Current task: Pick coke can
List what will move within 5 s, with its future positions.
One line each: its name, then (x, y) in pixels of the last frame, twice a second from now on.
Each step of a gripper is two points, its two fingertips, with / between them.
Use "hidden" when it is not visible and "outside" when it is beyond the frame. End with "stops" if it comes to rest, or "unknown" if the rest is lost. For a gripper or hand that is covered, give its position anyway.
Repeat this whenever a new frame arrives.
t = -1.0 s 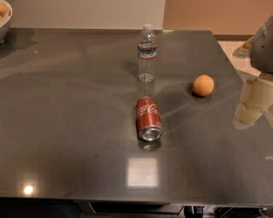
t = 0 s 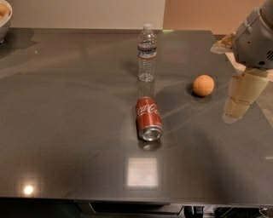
red Coca-Cola can: (149, 119) (149, 119) (149, 119) (149, 119) (149, 119) (149, 119) (149, 119) (149, 119) (149, 119) (148, 116) (148, 109)
robot gripper: (211, 50)/(227, 122) (185, 51)/(210, 120) (161, 53)/(197, 123) (138, 66)/(187, 128) (122, 83)/(180, 131) (115, 98)/(181, 131) (112, 109)/(180, 129) (114, 111)/(177, 126) (120, 113)/(171, 123) (132, 115)/(163, 119) (132, 107)/(163, 111)

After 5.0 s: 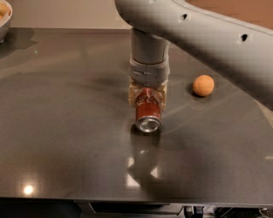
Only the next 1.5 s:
red Coca-Cola can: (148, 109) (141, 91) (133, 73) (128, 61)
robot gripper: (132, 107)/(163, 111) (124, 88)/(156, 94) (115, 69)/(149, 77) (110, 56)/(145, 65)

